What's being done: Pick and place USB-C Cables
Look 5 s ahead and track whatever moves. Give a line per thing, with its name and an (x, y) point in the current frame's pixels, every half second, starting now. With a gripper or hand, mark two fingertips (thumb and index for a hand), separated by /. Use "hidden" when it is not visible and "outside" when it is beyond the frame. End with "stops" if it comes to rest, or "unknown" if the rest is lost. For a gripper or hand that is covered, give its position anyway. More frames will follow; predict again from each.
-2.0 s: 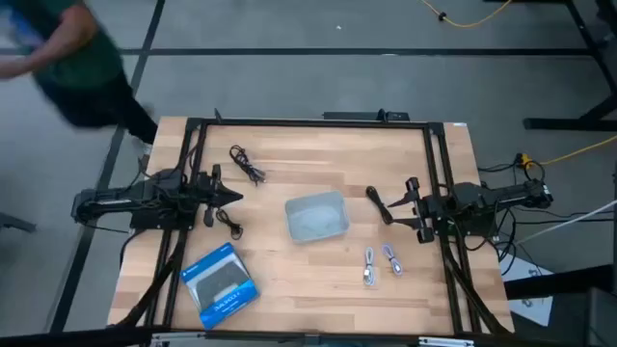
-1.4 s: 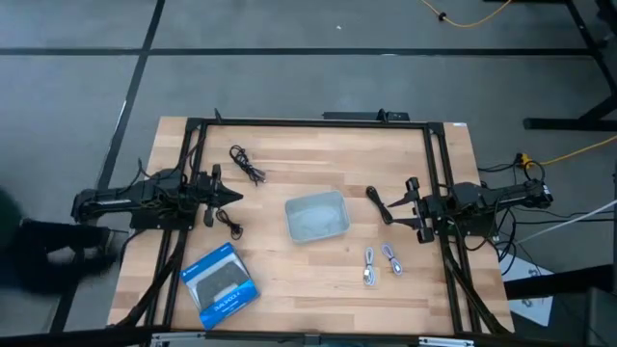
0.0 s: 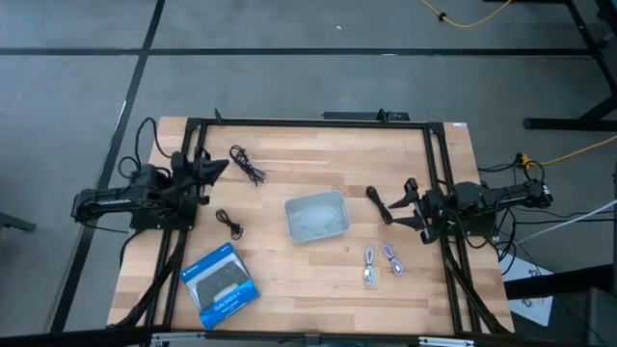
thick black bundled cable: (379, 205) (379, 205) (379, 205) (379, 205) (379, 205) hidden (370, 204) (339, 201) (326, 211) (322, 222) (321, 225)
passerby's hand: outside outside outside outside outside outside outside outside (67, 203)/(67, 221) (93, 55)/(97, 67) outside
robot's left gripper: (228, 161)/(228, 161) (228, 164)/(228, 164) (237, 173)/(237, 173) (243, 174)/(243, 174) stops
robot's right gripper: (393, 220)/(389, 208) (395, 218)/(390, 206) (423, 201)/(416, 188) (375, 189)/(379, 179) (376, 201)/(383, 194) (373, 209)/(380, 201) (371, 200)/(372, 197) (336, 193)/(337, 189) (321, 216)/(321, 211) (321, 220)/(321, 203) (375, 232)/(381, 221)

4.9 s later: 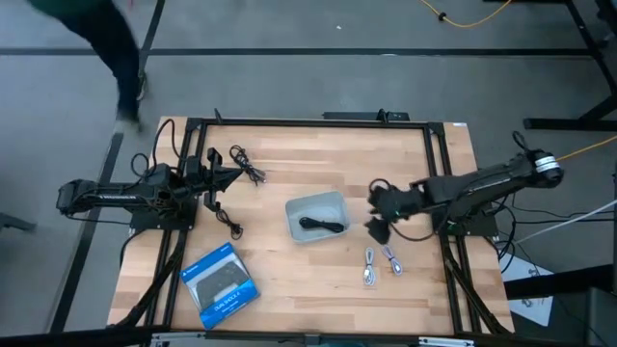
lavender bundled cable: (392, 259) (392, 259) (392, 259) (365, 246) (338, 234) (319, 223) (310, 223) stops
robot's right gripper: (364, 226)/(369, 214) (390, 252)/(399, 242) (391, 262)/(399, 253) (390, 232)/(391, 231) (342, 214)/(343, 211) (316, 218)/(315, 216) (315, 223)/(314, 211) (354, 252)/(352, 239) (375, 260)/(369, 251) (373, 270)/(365, 262) (370, 271)/(362, 265)

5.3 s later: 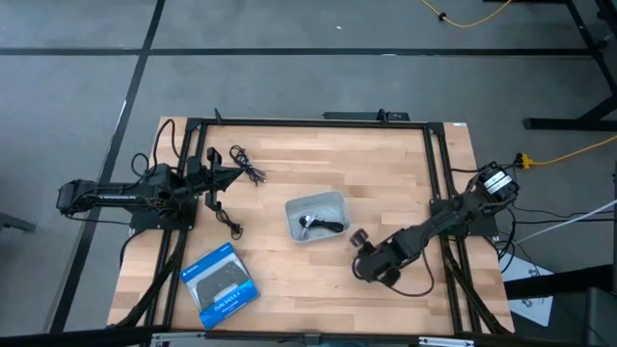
white bundled cable: hidden (352, 250) (323, 234) (312, 228) stops
robot's left gripper: (243, 170)/(243, 170) (243, 170)/(243, 170) (243, 170)/(243, 170) (243, 170)/(243, 170) (243, 170)/(243, 170) (248, 173)/(248, 173) (259, 180)/(259, 180) (247, 214)/(247, 214) (248, 210)/(248, 210) (247, 205)/(249, 208) (235, 213)/(239, 216)
robot's right gripper: (363, 264)/(360, 259) (354, 243)/(353, 241) (327, 225)/(327, 222) (320, 227)/(319, 217) (339, 184)/(342, 173) (377, 166)/(384, 159) stops

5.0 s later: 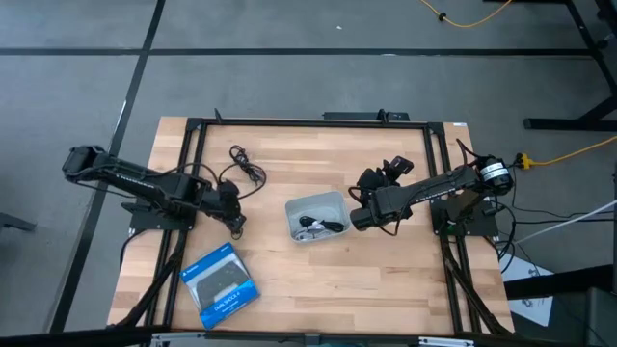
small black coiled cable: (229, 224) (229, 224) (237, 225) (240, 224) hidden hidden hidden (273, 196) (306, 204) (316, 213) (316, 215)
robot's left gripper: (235, 213)/(239, 216) (236, 223)/(240, 226) (253, 217)/(257, 220) (257, 220)/(260, 223) (249, 224)/(253, 227) (246, 229)/(250, 232) (257, 224)/(258, 224) (277, 208)/(277, 208) (303, 220)/(303, 220) (309, 233)/(309, 233) (311, 225)/(310, 229)

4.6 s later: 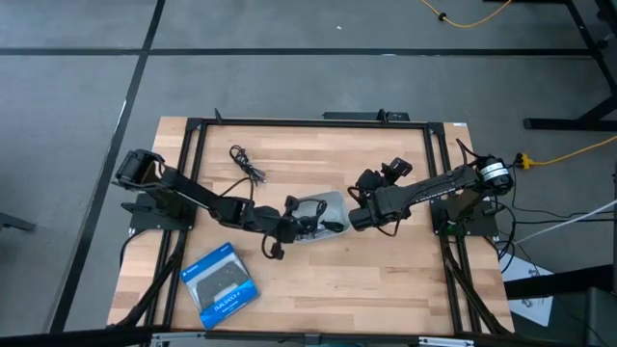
large black looped cable: (247, 165) (247, 165) (247, 165) (247, 165) (247, 165) (247, 165) (247, 165) (247, 165) (247, 165) (269, 169) (291, 173)
robot's left gripper: (310, 232)/(310, 232) (311, 224)/(310, 229) (311, 224)/(310, 230) (310, 215)/(310, 222) (289, 173)/(293, 178) (253, 153)/(258, 155) (248, 150)/(253, 151) (243, 151)/(248, 152) (245, 162)/(249, 163) (268, 164)/(269, 165) (299, 168)/(299, 168)

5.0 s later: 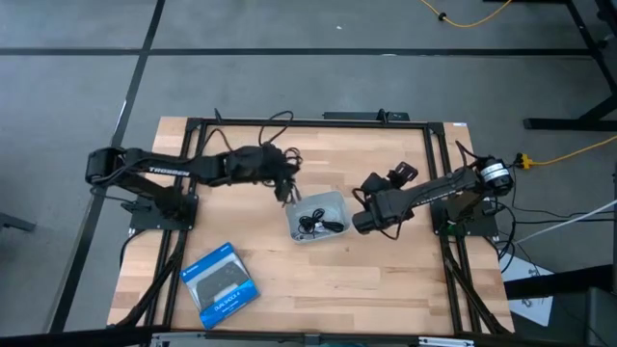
large black looped cable: (291, 173) (301, 186) (311, 198) (319, 208) (316, 209) stops
robot's left gripper: (299, 168)/(299, 168) (317, 185)/(317, 185) (328, 211)/(328, 211) (329, 208)/(328, 212) (327, 198)/(327, 203) (305, 194)/(305, 200) (302, 194)/(301, 200) (282, 177)/(281, 182) (264, 167)/(264, 172) (257, 164)/(257, 169) (249, 166)/(249, 171)
robot's right gripper: (384, 178)/(391, 171) (405, 190)/(412, 184) (402, 195)/(409, 189) (402, 196)/(409, 190) (402, 196)/(409, 190) (405, 199)/(411, 192) (384, 198)/(390, 191) (388, 181)/(396, 174) (395, 171)/(400, 161) (409, 181)/(409, 172) (405, 192)/(404, 182)

